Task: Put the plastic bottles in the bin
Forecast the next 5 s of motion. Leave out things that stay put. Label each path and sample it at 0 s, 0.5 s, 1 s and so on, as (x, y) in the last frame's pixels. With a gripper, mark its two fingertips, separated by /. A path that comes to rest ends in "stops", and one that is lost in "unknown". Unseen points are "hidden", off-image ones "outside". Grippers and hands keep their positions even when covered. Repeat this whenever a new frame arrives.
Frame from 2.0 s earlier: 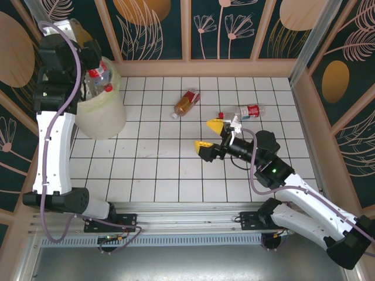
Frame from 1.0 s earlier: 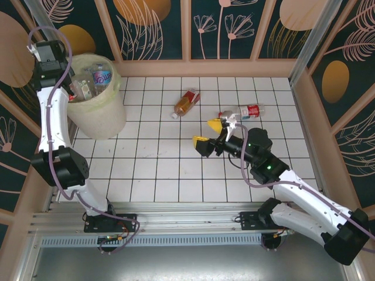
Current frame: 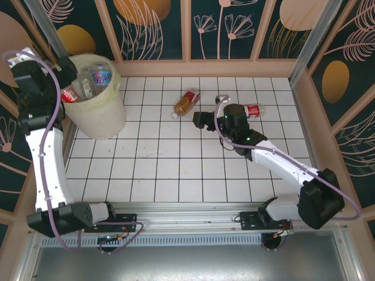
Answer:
amber tea bottle: (186, 103) (186, 103) (186, 103) (186, 103) (186, 103) (187, 100) (174, 76) (154, 42) (114, 51) (83, 60) (85, 69)
robot's left gripper: (39, 75)/(63, 61) (116, 85)/(138, 85) (162, 91)/(181, 98) (175, 91)/(191, 98) (177, 102)/(191, 108) (179, 102)/(189, 106) (179, 71)/(191, 75) (140, 46)/(155, 50) (97, 59)/(113, 63) (72, 64)/(89, 65) (77, 73)/(93, 73)
robot's right gripper: (196, 114)/(213, 113) (209, 109)/(226, 111) (208, 119)/(224, 114) (206, 127)/(221, 119) (207, 128)/(222, 120) (207, 128)/(223, 120) (205, 128)/(219, 118) (202, 129)/(216, 118) (199, 130)/(211, 118) stops

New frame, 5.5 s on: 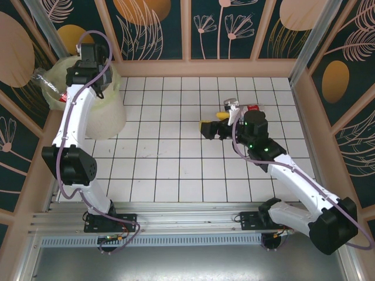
clear red-label bottle (second): (243, 112) (243, 112) (243, 112) (243, 111) (243, 111) (241, 110) (232, 112) (223, 113) (218, 118) (220, 123) (221, 123)
robot's left gripper: (76, 76)/(99, 73) (76, 70)/(103, 63) (120, 95)/(139, 93) (142, 109)/(158, 109) (150, 112)/(165, 114) (158, 117)/(173, 119) (166, 123)/(182, 127) (164, 122)/(180, 125) (162, 120)/(179, 123) stops
robot's right gripper: (201, 122)/(217, 115) (226, 111)/(243, 115) (243, 106)/(258, 117) (249, 102)/(261, 116) (248, 103)/(258, 115) (246, 98)/(256, 108) (237, 97)/(245, 105) (223, 99)/(232, 103) (210, 112)/(222, 113) (208, 112)/(224, 110) (216, 124)/(231, 123)

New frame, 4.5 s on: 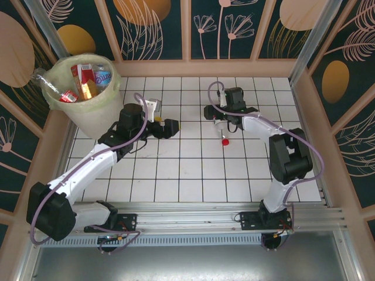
clear red-label bottle (second): (220, 123) (221, 123) (220, 125) (215, 127) (200, 126) (189, 134) (186, 134) (185, 133) (174, 119) (157, 96) (140, 73)
robot's left gripper: (162, 119)/(178, 123) (161, 119)/(178, 122) (164, 117)/(179, 118) (166, 126)/(178, 123) (176, 123)/(183, 119) (180, 124)/(185, 119) (178, 123)/(183, 119) (175, 121)/(182, 118) (176, 119)/(181, 117) (172, 100)/(179, 100) (129, 65)/(142, 63)
robot's right gripper: (208, 111)/(224, 110) (216, 124)/(231, 123) (216, 129)/(229, 128) (211, 132)/(222, 131) (197, 132)/(204, 129) (186, 141)/(191, 138) (184, 142)/(189, 138) (183, 140)/(189, 136) (182, 139)/(188, 135) (187, 135)/(198, 127) (196, 129)/(210, 120)

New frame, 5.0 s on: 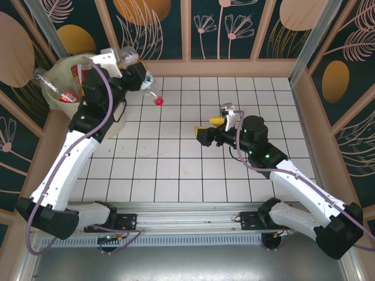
clear red-label bottle (second): (140, 73) (74, 36) (49, 50) hidden (56, 60) (62, 67) (70, 75) hidden (70, 80) (70, 80) hidden
robot's left gripper: (128, 65)/(140, 62) (54, 34)/(70, 26) (24, 41)/(36, 31) (18, 41)/(29, 31) (27, 44)/(39, 36) (38, 52)/(51, 45) (46, 56)/(62, 49) (44, 50)/(67, 40) (34, 55)/(59, 44) (26, 77)/(52, 64) (36, 88)/(59, 76)
robot's right gripper: (196, 129)/(210, 120) (195, 129)/(209, 120) (194, 130)/(208, 121) (194, 130)/(208, 121) (194, 131)/(208, 122) (194, 131)/(208, 123) (194, 132)/(208, 123) (195, 134)/(208, 125) (193, 137)/(205, 127) (190, 142)/(200, 130) (190, 143)/(200, 130)

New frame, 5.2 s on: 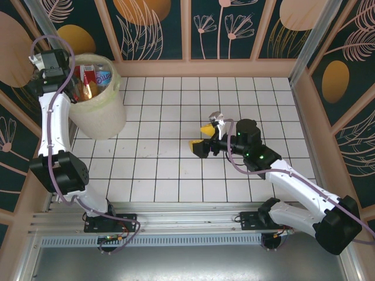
clear red-label bottle (first): (61, 91) (62, 91) (62, 89) (63, 86) (63, 85) (64, 81) hidden hidden (64, 75) hidden hidden
amber tea bottle: (87, 83) (87, 83) (90, 85) (94, 87) stops
robot's left gripper: (38, 89)/(61, 77) (43, 80)/(59, 72) (48, 72)/(67, 63) (37, 67)/(55, 58) (47, 74)/(64, 66) (52, 66)/(64, 62) (53, 49)/(66, 48) (44, 41)/(58, 41) (52, 46)/(72, 48) (56, 47)/(82, 46) (44, 49)/(72, 42)

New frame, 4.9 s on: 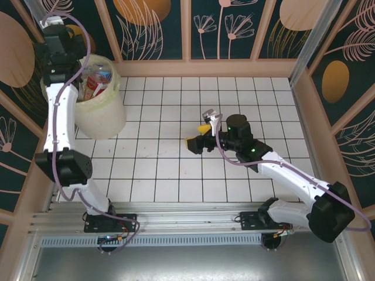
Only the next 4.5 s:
robot's left gripper: (44, 46)/(71, 40) (58, 68)/(83, 60) (76, 82)/(100, 76) (96, 73)/(117, 71) (136, 77)/(157, 79) (129, 111)/(151, 111) (99, 125)/(121, 120) (95, 133)/(116, 128) (97, 132)/(118, 127) (98, 131)/(119, 127)
robot's right gripper: (186, 140)/(198, 129) (186, 140)/(198, 129) (186, 139)/(199, 128) (193, 132)/(210, 123) (206, 128)/(226, 123) (237, 114)/(259, 117) (257, 124)/(278, 129) (257, 127)/(277, 133) (255, 127)/(276, 131) (258, 125)/(278, 131)

